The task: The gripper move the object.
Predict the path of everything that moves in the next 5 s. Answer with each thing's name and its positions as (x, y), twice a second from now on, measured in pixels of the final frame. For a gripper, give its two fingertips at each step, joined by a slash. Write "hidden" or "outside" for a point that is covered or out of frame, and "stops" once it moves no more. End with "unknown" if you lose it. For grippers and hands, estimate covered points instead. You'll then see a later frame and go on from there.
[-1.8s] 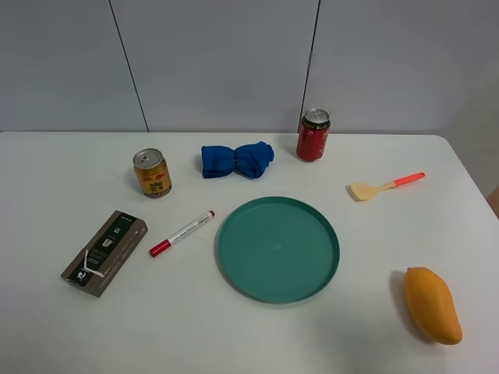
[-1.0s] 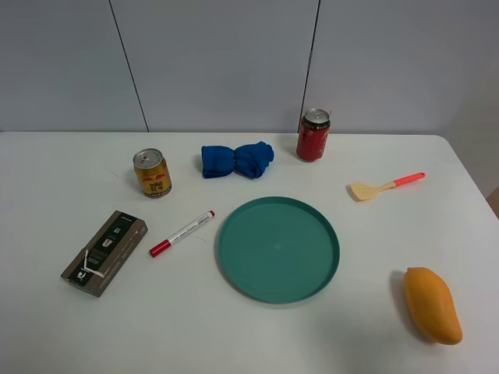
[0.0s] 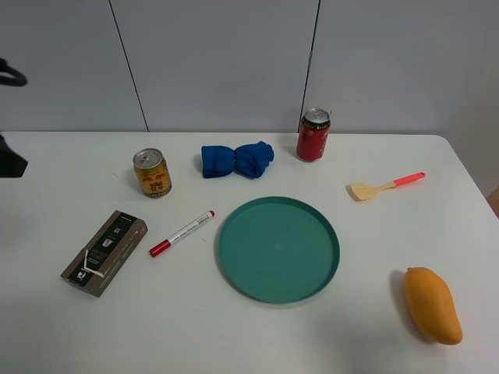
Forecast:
rolled blue towel: (237, 160) (237, 160) (237, 160) (237, 160) (237, 160) (237, 160) (237, 160) (239, 161) (245, 131) (265, 113) (321, 157)
black robot gripper: (22, 171)/(3, 143) (131, 142)/(122, 117) (202, 141)/(196, 122) (229, 156)/(223, 142) (235, 162)/(229, 146) (241, 167)/(235, 150) (245, 173)/(238, 153) (244, 175)/(238, 156) (247, 141)/(242, 127) (268, 127)/(263, 110) (328, 185)/(320, 156)

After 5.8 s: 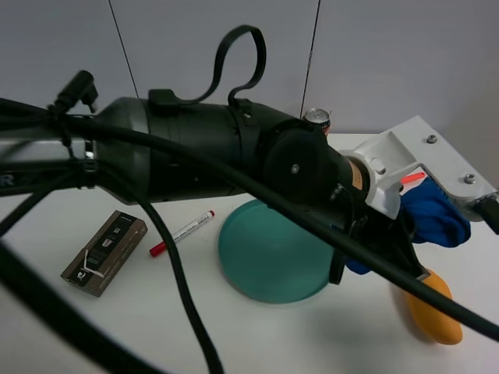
rolled blue towel: (406, 225) (390, 199) (375, 193) (377, 204) (384, 207) (379, 209) (375, 213) (373, 222) (372, 231) stops
black robot gripper: (419, 274)/(408, 228) (401, 205)/(391, 192) (384, 192)/(372, 182) (389, 208)/(379, 198) (394, 213)/(385, 202) (390, 212)/(379, 203) (387, 214)/(377, 204) (407, 199)/(406, 177) (415, 184)/(425, 153) (259, 116)/(271, 84) (163, 55)/(158, 16)

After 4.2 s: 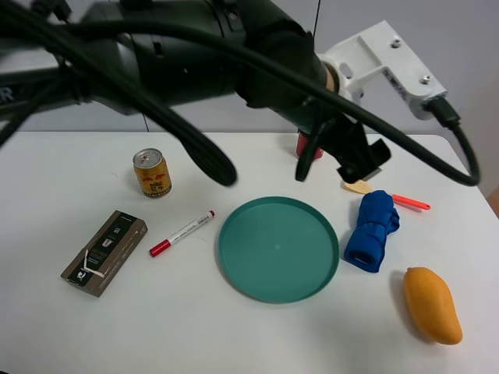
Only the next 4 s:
black robot gripper: (356, 178)/(384, 153) (170, 59)/(167, 21) outside outside outside outside outside outside outside

